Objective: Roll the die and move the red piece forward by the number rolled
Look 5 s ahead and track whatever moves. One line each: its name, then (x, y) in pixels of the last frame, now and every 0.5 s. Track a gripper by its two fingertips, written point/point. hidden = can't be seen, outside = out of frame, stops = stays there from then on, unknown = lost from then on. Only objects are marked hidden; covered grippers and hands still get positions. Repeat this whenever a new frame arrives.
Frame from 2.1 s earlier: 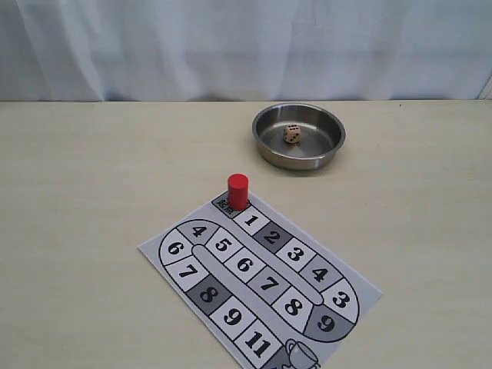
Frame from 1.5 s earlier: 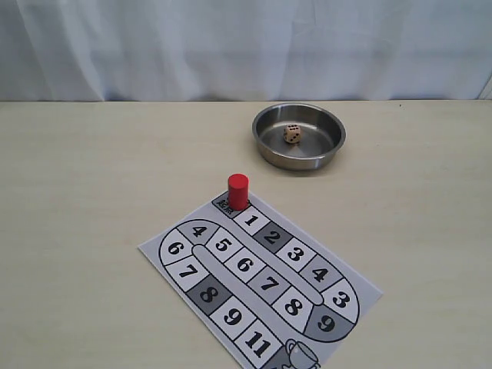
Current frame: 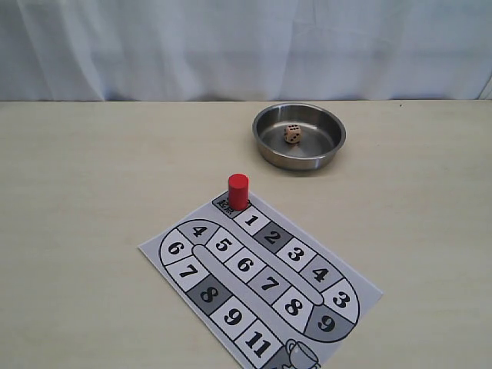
wooden die: (292, 134) (292, 134) (292, 134) (292, 134) (292, 134) (292, 134) (292, 134) (292, 134) (291, 135) (298, 115) (338, 123)
robot's right gripper: outside (463, 72)/outside (387, 108)/(421, 103) (348, 113)/(376, 109) (290, 94)/(322, 90) (280, 114)/(310, 112) (277, 121)/(305, 120) (277, 128)/(305, 127) (284, 131)/(300, 130) (290, 109)/(307, 109) (328, 119)/(348, 118)

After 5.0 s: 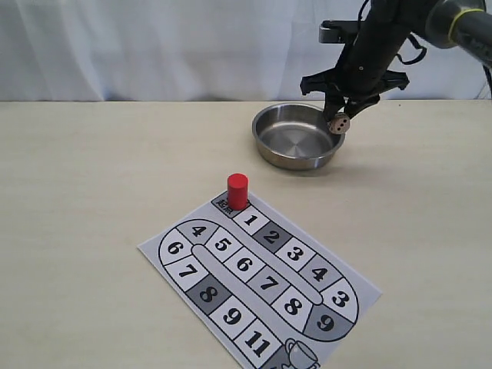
wooden die: (338, 123) (394, 183) (447, 198) (465, 199) (400, 246) (403, 266) stops
robot's right gripper: (328, 119)/(348, 118) (381, 176)/(404, 174) (460, 200)/(485, 193) (450, 191)/(476, 188) (370, 183)/(416, 179) (398, 185)/(451, 180) (440, 174)/(443, 174) (454, 208)/(457, 207) (419, 249)/(422, 247) (431, 271)/(434, 270) (430, 280)/(432, 279)

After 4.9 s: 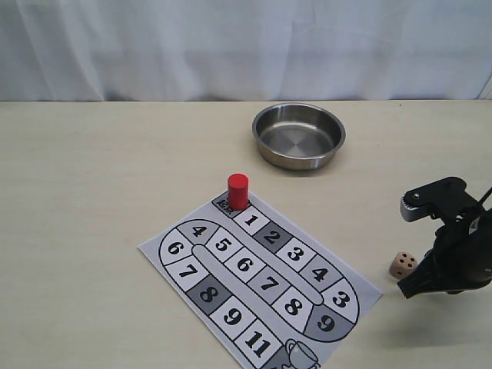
red cylindrical game piece: (238, 191) (238, 191) (238, 191) (238, 191) (238, 191) (238, 191) (238, 191) (242, 194) (247, 197) (239, 206) (241, 204)
robot's right gripper: (430, 282)/(433, 280) (429, 279)/(432, 278) (424, 228)/(427, 227) (369, 190)/(391, 186) (256, 186)/(284, 179) (221, 185)/(255, 174) (221, 187)/(254, 175) (228, 189)/(248, 181) (230, 175)/(251, 167) (222, 201)/(243, 190) (228, 207)/(248, 195)

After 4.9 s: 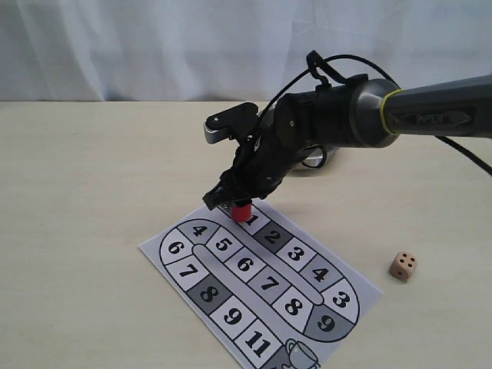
red cylindrical game piece: (241, 204) (244, 200) (252, 204) (261, 208) (272, 213) (288, 228) (303, 233) (317, 234) (322, 256) (321, 262) (321, 262)
robot's right gripper: (226, 202)/(246, 190) (230, 197)/(250, 186) (252, 213)/(273, 201) (256, 221)/(277, 210) (255, 202)/(277, 191) (276, 227)/(297, 214) (295, 236)/(316, 225) (303, 226)/(326, 214) (313, 259)/(337, 247) (308, 261)/(331, 249) (305, 260)/(331, 247)

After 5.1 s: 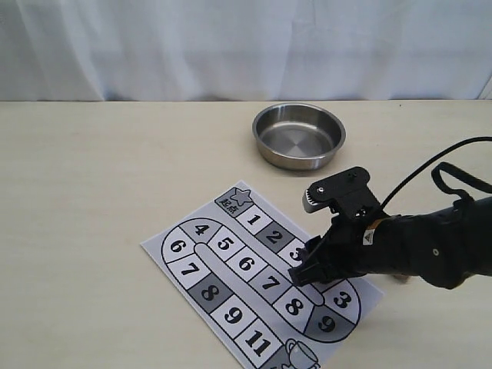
red cylindrical game piece: (321, 262) (314, 256) (298, 230) (332, 235) (333, 239) (331, 238) (328, 234) (329, 237) (328, 247) (311, 262) (315, 263)
robot's right gripper: (303, 259)/(332, 244) (301, 240)/(323, 231) (283, 211)/(306, 203) (317, 217)/(340, 211) (317, 218)/(340, 212) (315, 216)/(338, 211) (315, 216)/(338, 211) (315, 214)/(338, 209) (317, 226)/(340, 221) (296, 248)/(317, 238) (297, 249)/(321, 236)

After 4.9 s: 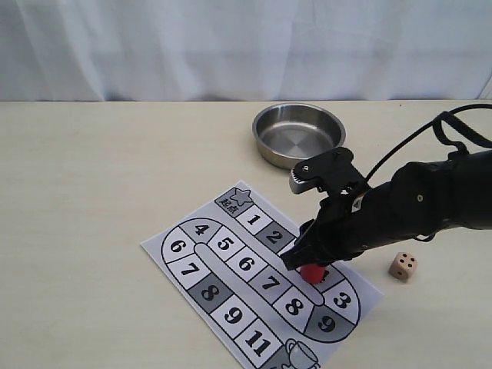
robot's right gripper: (299, 249)/(320, 237) (284, 233)/(324, 216) (393, 223)/(399, 223) (468, 231)/(472, 231) outside outside outside outside outside outside outside

